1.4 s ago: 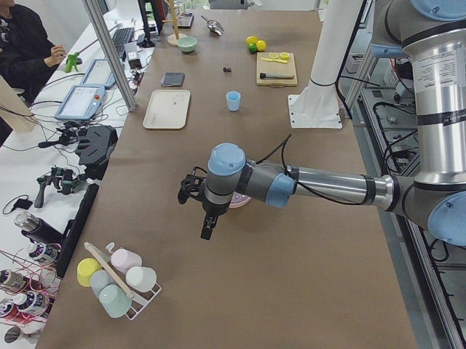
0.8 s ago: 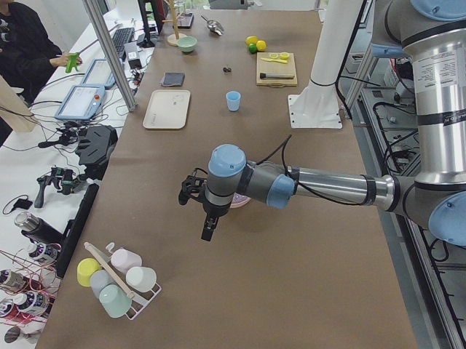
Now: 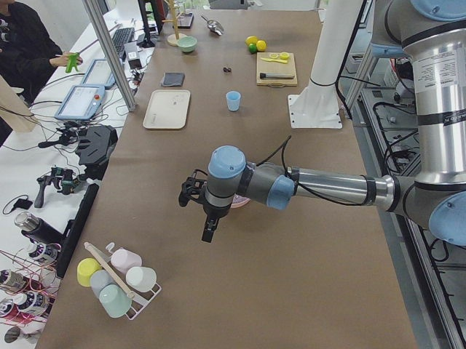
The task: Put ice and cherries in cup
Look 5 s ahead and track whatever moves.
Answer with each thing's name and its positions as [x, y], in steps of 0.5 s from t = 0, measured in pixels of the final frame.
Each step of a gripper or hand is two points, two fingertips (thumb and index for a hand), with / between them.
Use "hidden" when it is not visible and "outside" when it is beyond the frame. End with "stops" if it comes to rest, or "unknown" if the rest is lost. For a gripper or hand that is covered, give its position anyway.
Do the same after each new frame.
human hand: [74, 53]/[81, 61] [74, 53]/[81, 61] [74, 53]/[81, 61] [74, 53]/[81, 61] [74, 53]/[81, 61] [74, 53]/[81, 61] [74, 53]/[81, 61] [74, 53]/[81, 61] [70, 54]/[75, 61] [65, 55]/[68, 60] [62, 56]/[64, 60]
robot's left gripper: [207, 239]/[215, 216] [207, 240]/[215, 216] [207, 240]/[215, 216] [207, 240]/[215, 217] [207, 241]/[215, 217] [206, 240]/[214, 217] [198, 228]/[209, 206] [197, 212]/[209, 192] [204, 190]/[216, 173] [218, 181]/[228, 165] [220, 182]/[230, 168]

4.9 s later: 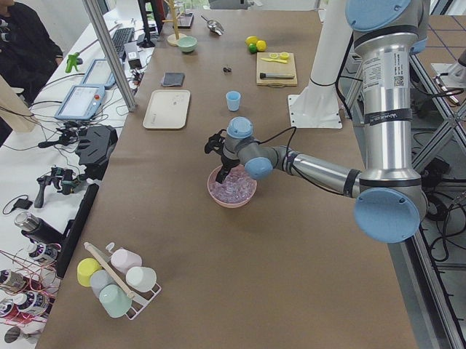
human hand: [60, 56]/[62, 60] [65, 55]/[69, 60] [69, 54]/[75, 60] [74, 53]/[82, 60] [69, 53]/[75, 59] [63, 52]/[67, 58] [60, 53]/[62, 57] [60, 56]/[62, 59] stops
robot's left gripper: [221, 182]/[231, 167] [218, 183]/[228, 169] [217, 185]/[228, 171] [216, 185]/[227, 171] [217, 187]/[228, 172] [218, 187]/[228, 173] [219, 188]/[230, 174] [221, 190]/[232, 176] [224, 189]/[230, 181] stops

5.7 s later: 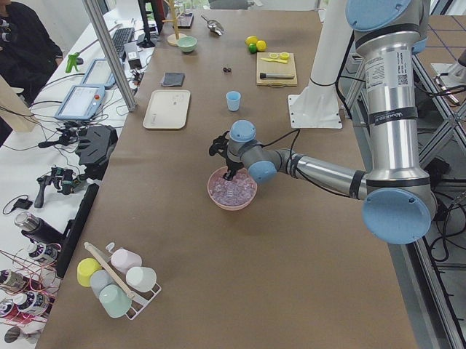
clear ice cube: [227, 179] [216, 158] [204, 137] [213, 109] [226, 97] [237, 95] hidden hidden hidden hidden hidden
human hand: [60, 57]/[62, 60] outside outside outside outside [63, 47]/[67, 50] [71, 42]/[75, 42] stops
robot's left gripper: [230, 179]/[233, 175] [219, 173]/[222, 169] [205, 139]/[208, 135] [213, 103]/[215, 99] [228, 89]/[230, 85] [236, 92]/[237, 88] [235, 94]/[237, 90] [232, 98]/[236, 86] [228, 100]/[234, 87] [226, 131]/[230, 116] [226, 166]/[232, 150]

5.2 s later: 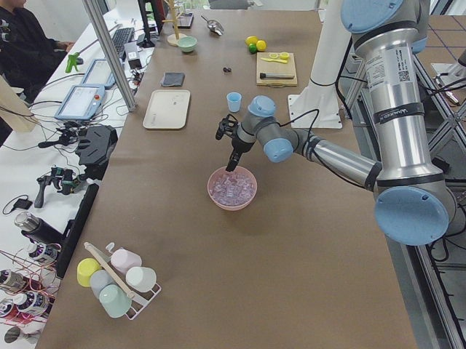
robot's left gripper: [228, 171]/[234, 155] [230, 183]/[240, 169] [231, 194]/[243, 180] [235, 200]/[247, 186] [240, 202]/[251, 187] [243, 206]/[253, 191] [243, 205]/[253, 189] [243, 205]/[253, 189] [244, 204]/[253, 191] [246, 202]/[252, 193] [248, 200]/[251, 195]

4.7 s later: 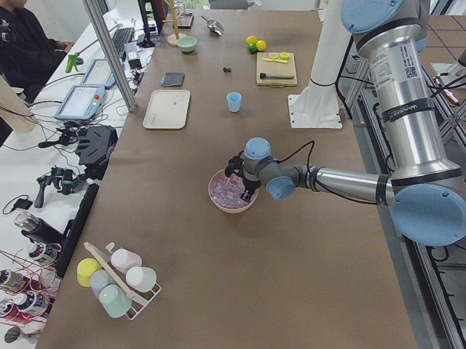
clear ice cube: [245, 200] [237, 186] [230, 171] [223, 157] [223, 127] [223, 96] [226, 91] [231, 96] hidden hidden hidden
robot's left gripper: [247, 202]/[252, 194] [248, 200]/[251, 194] [247, 193]/[250, 188] [228, 161]/[232, 155] [215, 109]/[218, 104] [224, 87]/[226, 82] [223, 94]/[225, 89] [230, 96]/[232, 92] [232, 97]/[233, 92] [231, 101]/[236, 87] [226, 115]/[233, 101]

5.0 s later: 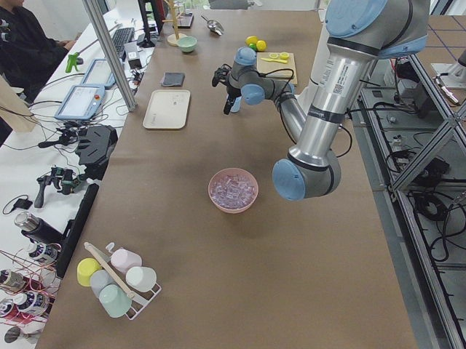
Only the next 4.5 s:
human hand: [71, 42]/[75, 41] [72, 42]/[76, 41] outside outside outside outside [60, 57]/[63, 60] stops
robot's left gripper: [226, 115]/[233, 102] [232, 142]/[242, 128] [238, 172]/[250, 158] [242, 193]/[255, 178] [247, 198]/[255, 189] [247, 198]/[254, 190] [244, 196]/[251, 187] [232, 191]/[239, 182] [228, 194]/[236, 185] [228, 196]/[237, 187]

